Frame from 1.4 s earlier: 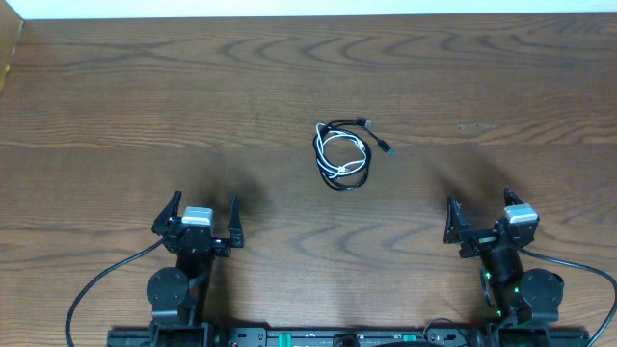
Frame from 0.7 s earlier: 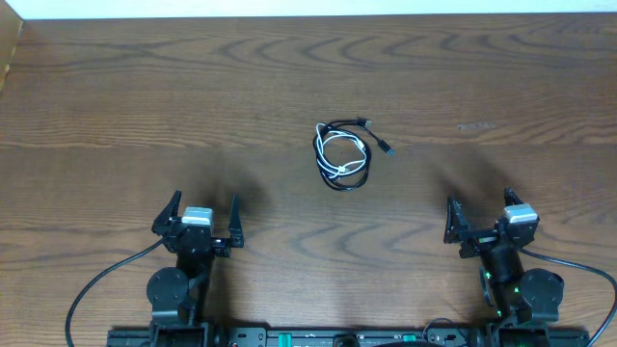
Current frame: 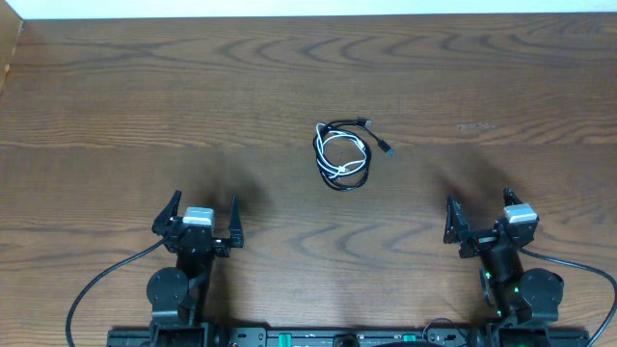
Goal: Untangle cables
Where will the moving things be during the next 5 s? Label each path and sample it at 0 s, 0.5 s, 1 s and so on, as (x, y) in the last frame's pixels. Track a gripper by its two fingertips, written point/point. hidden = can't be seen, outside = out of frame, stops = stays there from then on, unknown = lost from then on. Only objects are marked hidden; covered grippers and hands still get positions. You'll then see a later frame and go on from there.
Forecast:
black cable: (347, 151) (347, 151) (347, 151) (347, 151) (347, 151) (347, 151) (347, 151) (347, 151) (345, 148) (335, 142) (278, 145)
white cable: (340, 153) (340, 153) (340, 153) (340, 153) (340, 153) (340, 153) (340, 153) (340, 153) (340, 150) (338, 147) (283, 147)
robot's left gripper: (184, 193)/(237, 199) (184, 196)/(236, 201) (186, 164)/(241, 176) (209, 118)/(262, 130) (239, 90)/(275, 95) (292, 110)/(311, 108) (309, 126)/(324, 125) (323, 128)/(327, 127) (325, 116)/(326, 116) (335, 108)/(337, 108) (295, 114)/(297, 114)
robot's right gripper: (450, 197)/(501, 190) (447, 199)/(497, 190) (456, 197)/(512, 185) (456, 152)/(510, 145) (439, 134)/(482, 129) (439, 141)/(476, 137) (438, 145)/(476, 141) (438, 147)/(476, 144) (435, 131)/(469, 133) (393, 114)/(420, 117) (391, 121)/(420, 127)

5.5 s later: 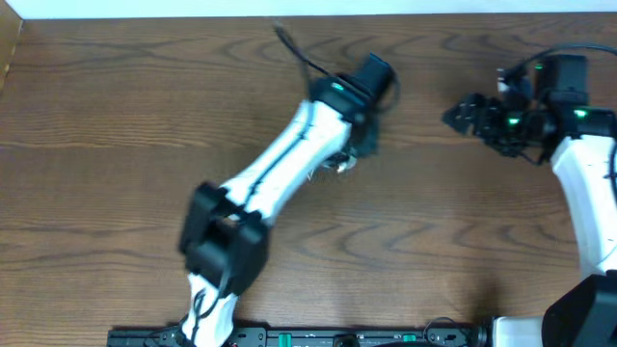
black cable: (336, 159) (338, 177) (338, 177) (338, 177) (338, 177) (339, 178) (370, 164) (349, 169) (341, 177) (346, 176) (358, 169)
white cable: (336, 162) (347, 179) (347, 179) (347, 179) (347, 179) (347, 181) (369, 164) (347, 173) (339, 175) (342, 172) (351, 161)
robot's left gripper: (346, 146)/(358, 147) (351, 150)/(373, 155) (346, 171)/(362, 175) (347, 172)/(359, 175) (353, 178)/(362, 180) (351, 182)/(352, 182) (355, 137)/(357, 137) (346, 125)/(347, 125) (345, 109)/(347, 109) (344, 112)/(346, 113) (338, 114)/(340, 114)
robot's right gripper: (444, 116)/(475, 132) (476, 117)/(507, 138) (473, 123)/(504, 143) (473, 124)/(504, 144) (472, 126)/(503, 145) (455, 128)/(487, 144) (431, 121)/(462, 133) (404, 130)/(428, 134) (376, 141)/(393, 133) (347, 154)/(355, 142) (345, 154)/(345, 154)

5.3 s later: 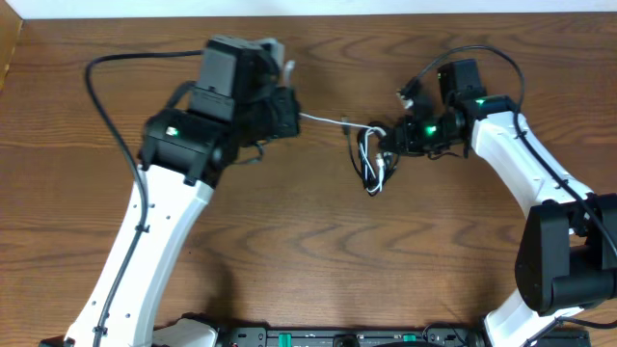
black cable: (372, 158) (389, 161) (396, 163) (389, 159) (386, 158) (388, 161) (389, 163) (389, 163) (392, 166) (398, 170) (406, 174)
white cable: (361, 147) (383, 144) (392, 148) (376, 157) (372, 158) (374, 164) (376, 166) (377, 165) (381, 167) (389, 170) (397, 172)
robot's left gripper: (299, 107)/(301, 107) (220, 122)/(222, 122) (176, 120)/(178, 119) (276, 129)/(278, 129) (332, 132)/(344, 135) (373, 123)/(385, 131) (375, 128)/(384, 138) (380, 132)/(383, 137) (390, 138)/(393, 142) (388, 137)/(389, 138) (350, 136)/(351, 137)
robot's right gripper: (379, 145)/(379, 145) (407, 141)/(407, 141) (433, 146)/(433, 146) (393, 139)/(393, 139) (390, 138)/(390, 138) (390, 142)/(390, 142) (391, 145)/(391, 145) (391, 145)/(391, 145) (391, 145)/(391, 145) (395, 146)/(395, 146) (414, 146)/(428, 152)

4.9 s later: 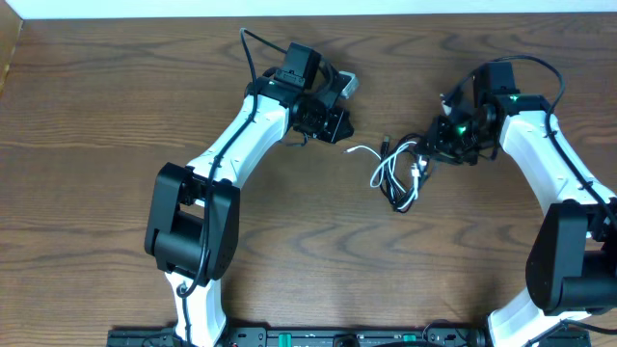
black cable: (403, 173) (414, 177) (421, 178) (421, 179) (419, 180) (415, 179) (411, 178) (408, 177) stops
white cable: (394, 172) (406, 173) (417, 176) (417, 177) (415, 179) (413, 179) (410, 178) (408, 177) stops
robot's left gripper: (351, 133)/(353, 133) (334, 117)/(335, 118) (332, 120)/(334, 120) (326, 120)/(328, 120) (326, 120)/(328, 121) (327, 124)/(328, 124) (334, 126)/(335, 127) (383, 150)/(394, 153) (399, 176)/(413, 180) (380, 170)/(395, 174) (392, 179)/(394, 180)
robot's right gripper: (416, 149)/(425, 153) (440, 150)/(464, 159) (421, 139)/(430, 141) (406, 168)/(411, 168) (404, 185)/(409, 185) (401, 180)/(401, 180) (407, 134)/(407, 134) (459, 145)/(468, 150) (467, 151)/(477, 158) stops

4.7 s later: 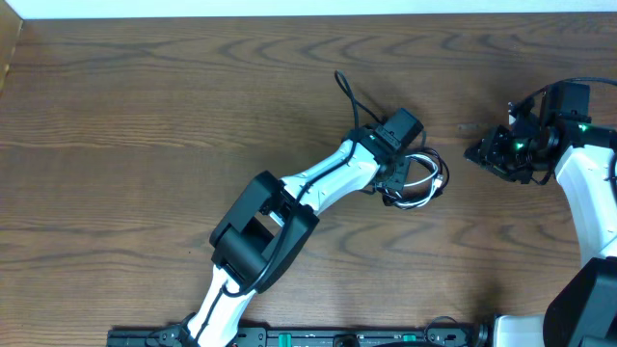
black cable: (411, 178) (400, 177) (383, 170) (364, 161) (347, 150) (349, 154) (375, 161) (413, 167) (420, 156) (410, 152) (408, 151)
white cable: (411, 179) (399, 179) (381, 173) (362, 165) (346, 154) (348, 153) (372, 160) (407, 169) (416, 159) (406, 155) (404, 154)
robot's left gripper: (383, 175)/(396, 179) (386, 172)/(388, 172) (364, 157)/(365, 158) (357, 140)/(358, 140) (354, 125)/(356, 124) (356, 123)/(357, 122) (347, 144)/(350, 144) (350, 160)/(355, 163) (384, 166)/(389, 169) (410, 151)/(421, 156) (404, 150)/(418, 156)
robot's right gripper: (466, 153)/(479, 160) (460, 153)/(471, 158) (446, 152)/(457, 155) (408, 154)/(421, 158) (385, 154)/(406, 165) (361, 135)/(377, 146) (379, 159)/(379, 159) (430, 157)/(430, 157) (433, 146)/(434, 146) (421, 136)/(422, 137) (420, 138)/(421, 138)

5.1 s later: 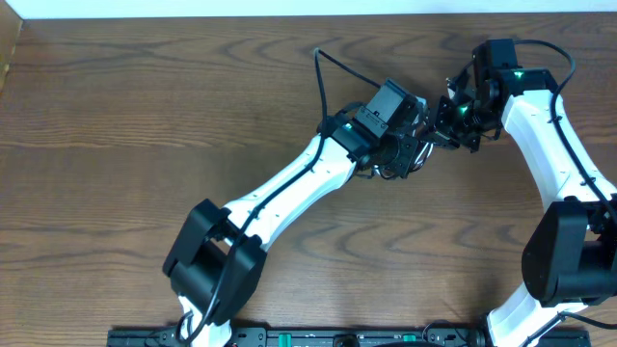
black cable: (408, 151) (416, 123) (411, 123) (400, 136) (403, 146) (447, 155) (447, 155) (447, 155) (445, 157) (413, 138) (379, 117)
white cable: (404, 154) (411, 130) (406, 128) (403, 133) (408, 136) (416, 138) (423, 134) (433, 145) (439, 154) (409, 136) (377, 117)
robot's left gripper: (403, 152)/(416, 158) (397, 147)/(407, 151) (396, 138)/(406, 142) (389, 138)/(390, 139) (360, 146)/(362, 146) (350, 144)/(351, 144) (333, 132)/(344, 133) (326, 129)/(344, 129) stops
robot's right gripper: (420, 138)/(420, 138) (414, 132)/(414, 132) (409, 130)/(409, 130) (429, 137)/(430, 137) (457, 135)/(459, 135) (441, 132)/(469, 141) (441, 136)/(471, 148) (438, 145)/(452, 149) (422, 162)/(431, 161) (409, 162)/(409, 162) (395, 132)/(395, 132)

